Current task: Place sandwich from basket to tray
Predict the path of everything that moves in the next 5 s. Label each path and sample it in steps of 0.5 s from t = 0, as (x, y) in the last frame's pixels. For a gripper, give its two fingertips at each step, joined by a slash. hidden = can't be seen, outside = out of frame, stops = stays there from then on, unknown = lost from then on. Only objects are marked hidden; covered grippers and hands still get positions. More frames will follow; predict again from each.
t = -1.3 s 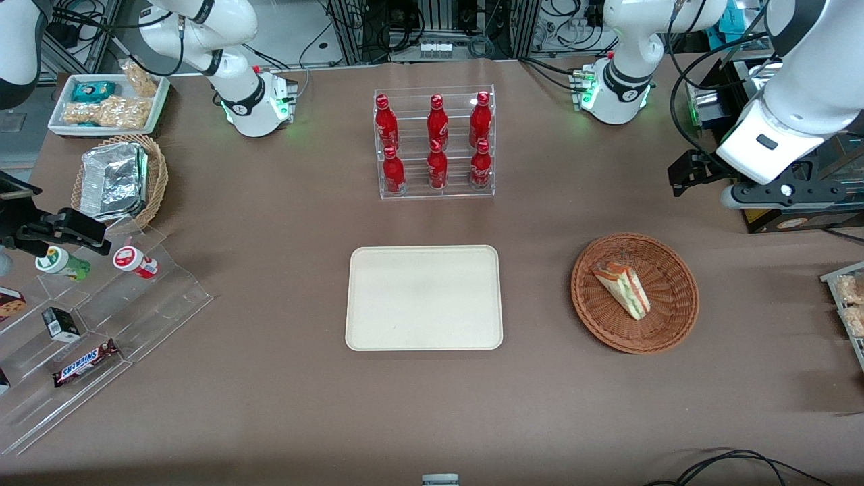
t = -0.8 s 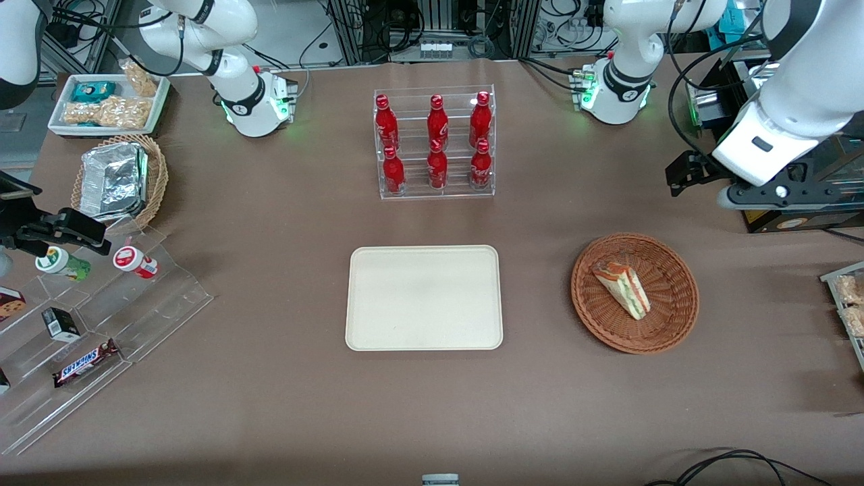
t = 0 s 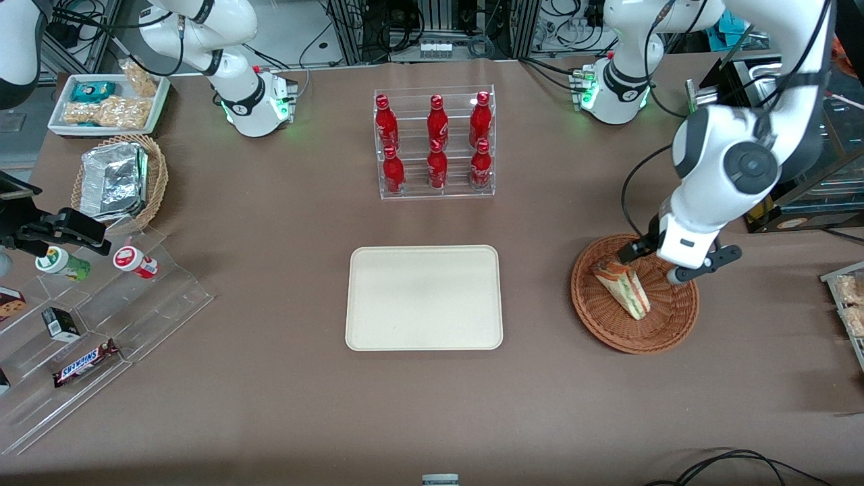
wedge sandwich: (622, 290) (623, 290) (625, 290) (626, 291) (579, 285) (491, 286) (438, 298) (428, 304) stops
gripper: (626, 260)/(662, 244) (619, 284)/(643, 259) (622, 294)/(642, 268) (621, 288)/(629, 277) (593, 278)/(598, 274) (483, 259)/(489, 258) (435, 289)/(441, 289) (423, 299)/(444, 296) (452, 292)/(495, 281) (587, 241)/(639, 231) (691, 198)/(745, 191)

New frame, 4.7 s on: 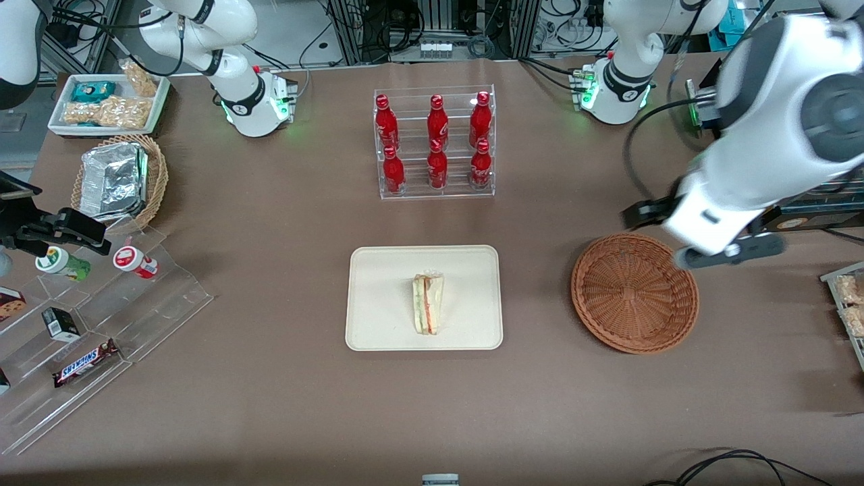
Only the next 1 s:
gripper: (636, 224)/(689, 214) (720, 185)/(775, 180) (712, 170)/(769, 168)

